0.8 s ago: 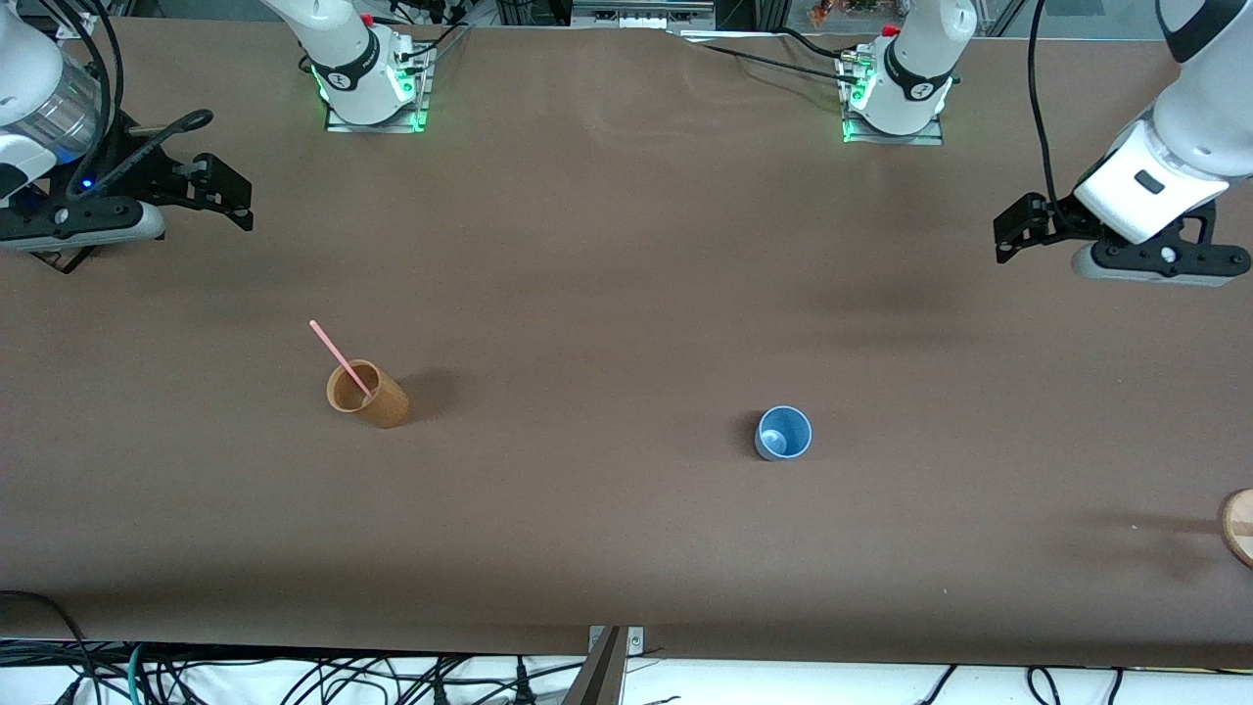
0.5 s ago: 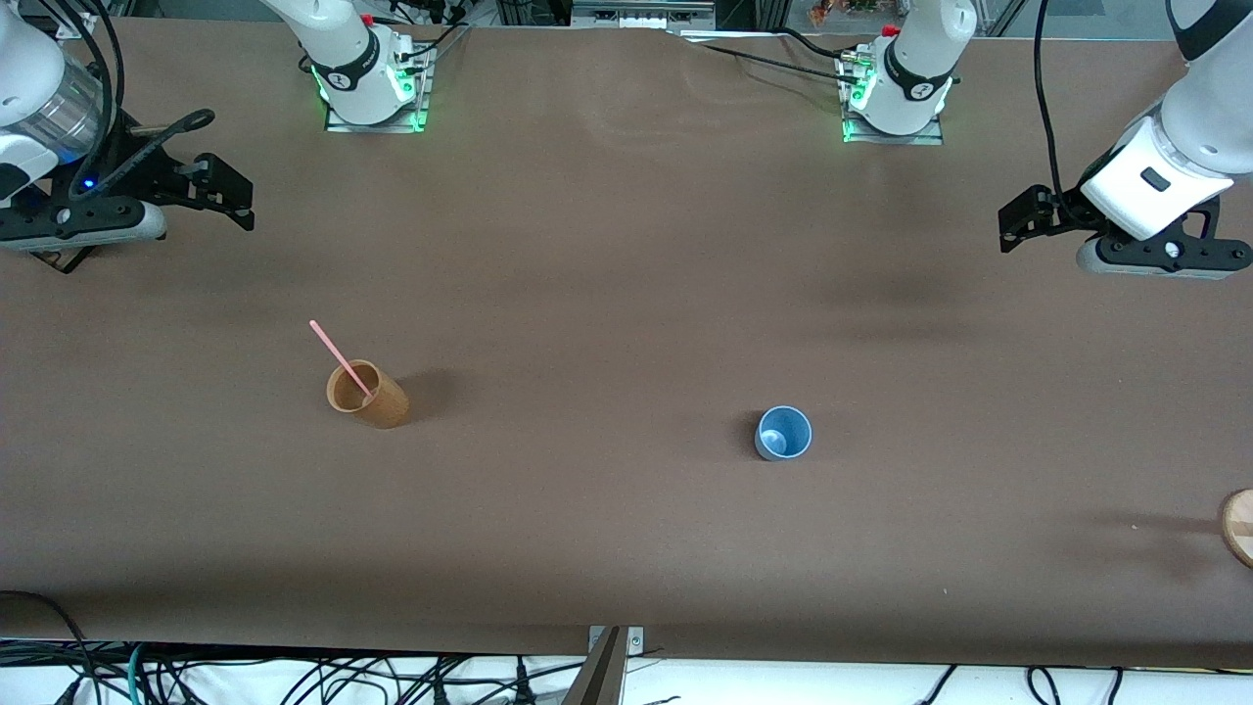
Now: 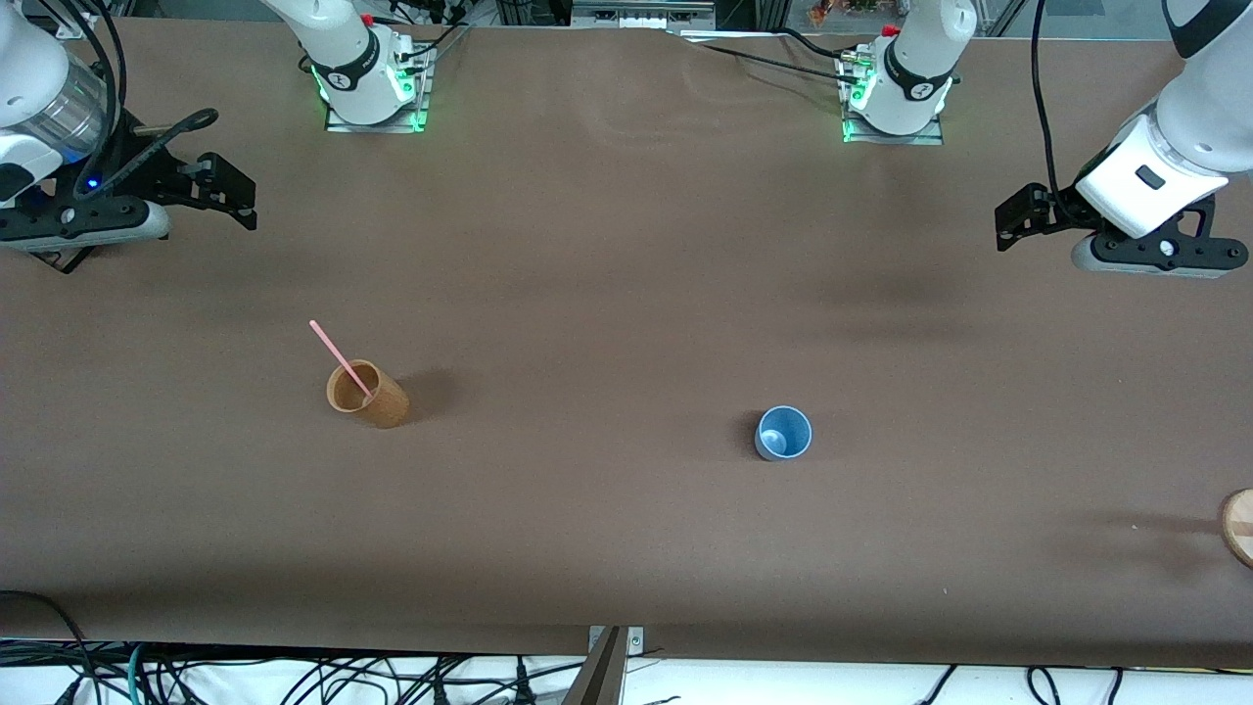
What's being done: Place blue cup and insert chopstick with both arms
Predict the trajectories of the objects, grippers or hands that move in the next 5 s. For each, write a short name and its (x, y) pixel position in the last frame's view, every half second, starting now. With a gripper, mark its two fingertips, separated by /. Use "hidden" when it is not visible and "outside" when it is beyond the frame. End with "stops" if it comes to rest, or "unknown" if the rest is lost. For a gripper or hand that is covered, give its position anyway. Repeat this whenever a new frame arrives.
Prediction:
robot's left gripper: (1002, 243)/(1080, 248) (1002, 243)/(1080, 248) (997, 242)/(1075, 248) (992, 241)/(1069, 247) (991, 242)/(1069, 248) (991, 242)/(1068, 248) (980, 244)/(1056, 251) (858, 334)/(922, 352) (796, 418)/(850, 436) (776, 437)/(813, 454) (788, 457)/(791, 459)
robot's right gripper: (171, 233)/(251, 224) (172, 233)/(252, 224) (173, 233)/(252, 224) (175, 233)/(254, 224) (180, 232)/(259, 223) (186, 234)/(265, 221) (188, 235)/(266, 220) (228, 288)/(298, 267) (299, 361)/(355, 334) (325, 355)/(360, 338) (336, 352)/(341, 349)

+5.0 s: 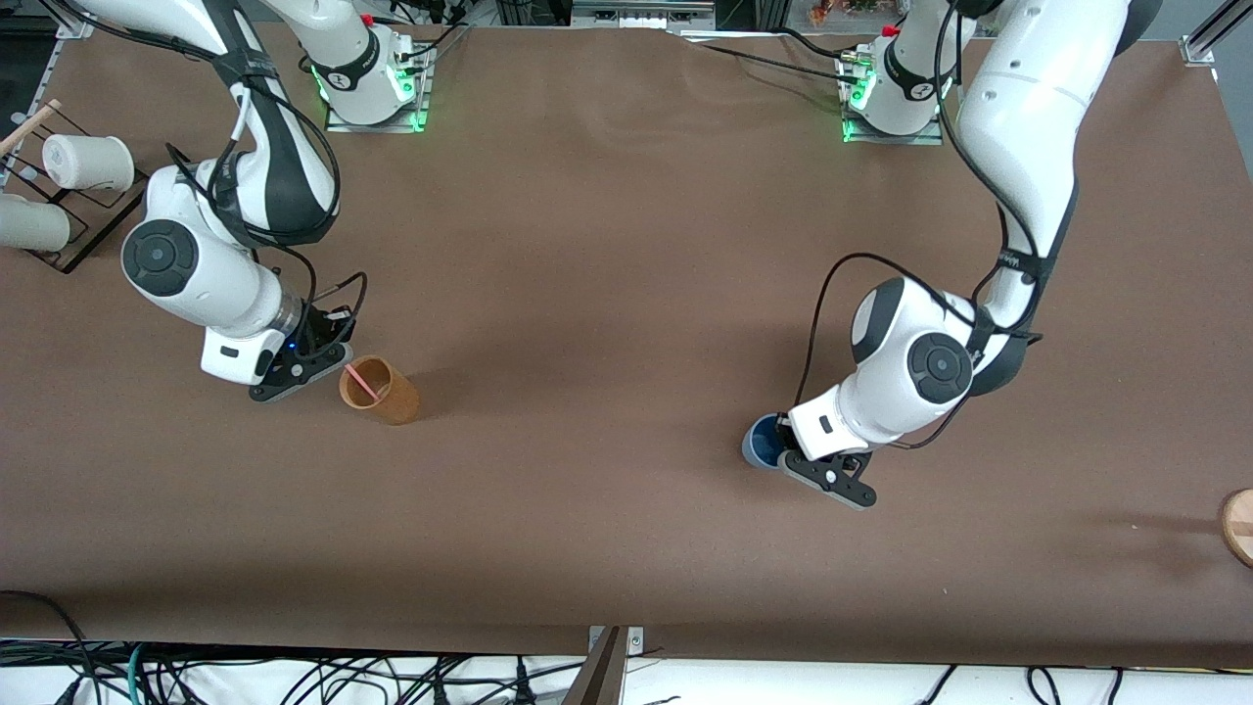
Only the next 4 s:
blue cup: (769, 441) (689, 352) hidden hidden (677, 317) stops
pink chopstick: (347, 364) (325, 360) (355, 325) (405, 311) (487, 308) (583, 297) (653, 269) (675, 273) (674, 292)
robot's left gripper: (788, 454)/(791, 455) (695, 348)/(699, 349) (683, 332)/(687, 333) (677, 323)/(715, 333) (727, 298)/(787, 314) (884, 294)/(957, 303) (981, 286)/(1052, 285) (1015, 256)/(1091, 265) (1012, 249)/(1087, 254)
robot's right gripper: (335, 353)/(339, 350) (277, 319)/(283, 316) (295, 267)/(301, 265) (378, 266)/(385, 264) (455, 262)/(461, 260) (570, 253)/(576, 252) (645, 216)/(650, 216) (666, 221)/(671, 221) (652, 246)/(683, 246)

